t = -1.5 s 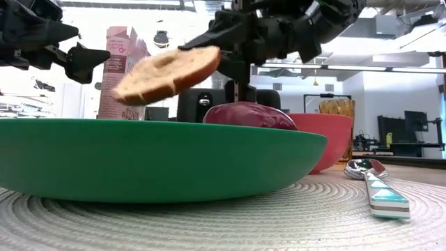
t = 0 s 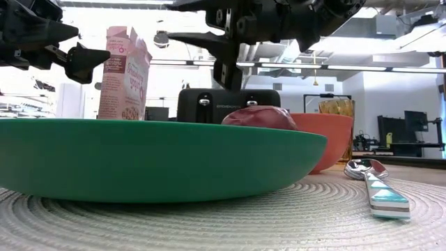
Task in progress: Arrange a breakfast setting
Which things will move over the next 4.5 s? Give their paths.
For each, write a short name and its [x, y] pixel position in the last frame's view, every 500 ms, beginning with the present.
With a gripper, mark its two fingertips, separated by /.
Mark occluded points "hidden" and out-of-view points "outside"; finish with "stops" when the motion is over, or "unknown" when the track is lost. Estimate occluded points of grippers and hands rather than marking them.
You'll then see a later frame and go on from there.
robot's right gripper: [181, 8]/[181, 35] outside outside [345, 6]/[335, 21] [369, 51]/[359, 60] [364, 82]/[356, 87] [363, 79]/[357, 90] [361, 76]/[356, 89] stops

